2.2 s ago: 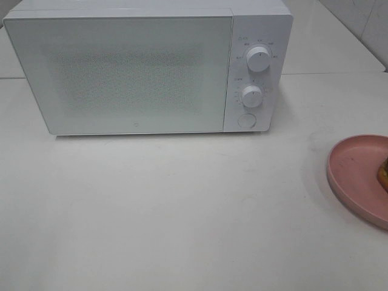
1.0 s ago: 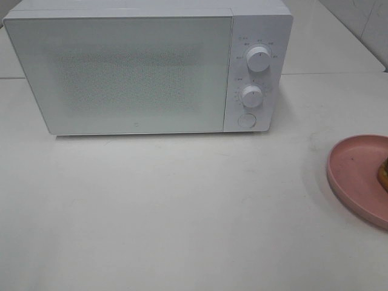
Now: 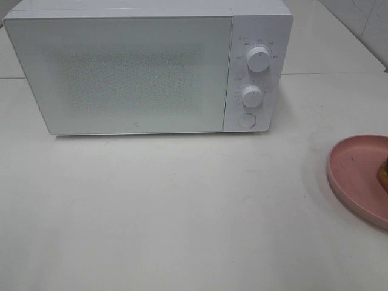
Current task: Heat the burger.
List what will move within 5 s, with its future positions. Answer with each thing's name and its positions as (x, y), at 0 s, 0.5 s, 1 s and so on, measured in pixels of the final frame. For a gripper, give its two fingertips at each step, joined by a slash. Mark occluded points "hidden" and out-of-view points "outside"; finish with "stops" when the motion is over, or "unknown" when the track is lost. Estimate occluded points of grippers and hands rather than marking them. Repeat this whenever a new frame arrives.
black robot gripper: outside (383, 76)/(387, 76) (372, 74)/(376, 72) (338, 84)/(343, 82) (296, 105)/(301, 103) (265, 127)/(270, 125) (265, 119)/(270, 118) (275, 116)/(279, 113) (284, 123)/(286, 119) (283, 132)/(284, 128) (261, 136)/(262, 132)

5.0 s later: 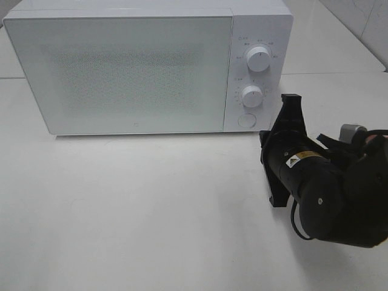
white microwave door: (126, 76) (126, 76) (126, 76) (126, 76) (126, 76) (124, 86) (104, 108) (76, 128) (68, 133) stops
black robot gripper: (261, 136)/(262, 132) (253, 129)/(253, 125) (247, 124)/(248, 120) (246, 123)/(247, 119) (245, 122)/(246, 119) (245, 122)/(246, 118) (245, 121)/(246, 118) (245, 120)/(246, 116) (245, 121)/(247, 117) (253, 135)/(259, 131) (276, 156)/(289, 150)

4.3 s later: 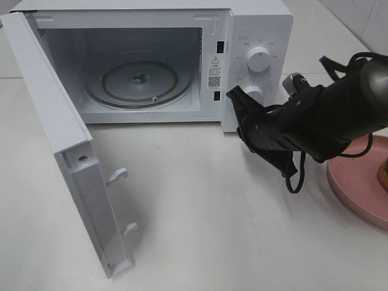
black robot gripper: (244, 127)/(247, 124) (267, 147)/(277, 143) (290, 168)/(306, 161) (305, 181)/(331, 173) (309, 182)/(347, 172) (312, 183)/(363, 171) (310, 188)/(363, 177) (313, 191)/(354, 182) (328, 191)/(348, 185) (337, 193)/(349, 186) (354, 190)/(363, 183)

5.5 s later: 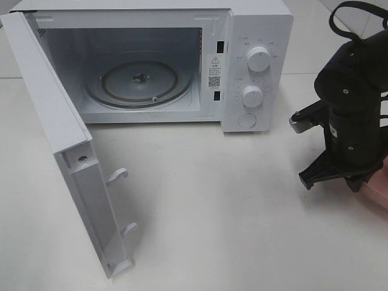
pink plate: (387, 173) (387, 175) hidden (386, 171) (375, 169) (351, 166) (322, 165) (289, 165) (257, 165) (242, 164) (233, 161)
burger: hidden hidden hidden hidden (384, 142) (364, 137) (332, 133) (292, 132) (252, 129) (230, 127) (217, 127)
black robot gripper: (355, 191)/(364, 182) (372, 200)/(380, 192) (382, 209)/(387, 201) (380, 213)/(385, 204) (367, 209)/(372, 201) (354, 206)/(358, 197) (336, 202)/(339, 193) (312, 198)/(315, 189) (291, 193)/(294, 184) (281, 188)/(284, 179) (275, 182)/(278, 173)

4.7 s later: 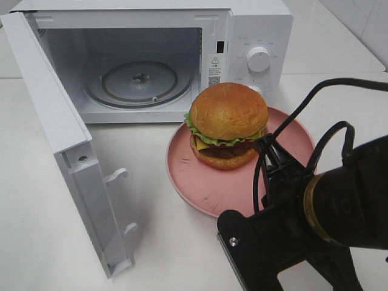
pink plate: (241, 162) (227, 161) (215, 157) (214, 144) (209, 132) (190, 126) (171, 122) (158, 117) (145, 110) (135, 105) (130, 99)
burger: (227, 126) (210, 128) (197, 127) (197, 115) (193, 101) (178, 94) (162, 90) (151, 84) (140, 79) (131, 76) (125, 72)
black robot gripper: (279, 185)/(283, 176) (272, 180)/(275, 170) (267, 172)/(270, 163) (267, 158)/(270, 149) (262, 145)/(265, 136) (243, 137)/(246, 128) (221, 131)/(224, 123) (203, 126)/(206, 118) (187, 117)/(189, 109) (173, 110)/(175, 103) (164, 105)/(166, 97)

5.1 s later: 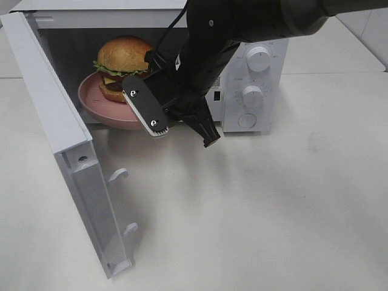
pink plate: (129, 97) (128, 90) (125, 82) (126, 80) stops
burger: (125, 69) (125, 63) (123, 57) stops
black robot gripper: (162, 102)/(165, 95) (156, 101)/(158, 94) (150, 97)/(151, 90) (146, 96)/(148, 89) (144, 98)/(146, 91) (139, 102)/(147, 85) (146, 116)/(150, 78) (161, 120)/(167, 74) (176, 123)/(185, 70) (195, 136)/(205, 75) (214, 142)/(227, 75)

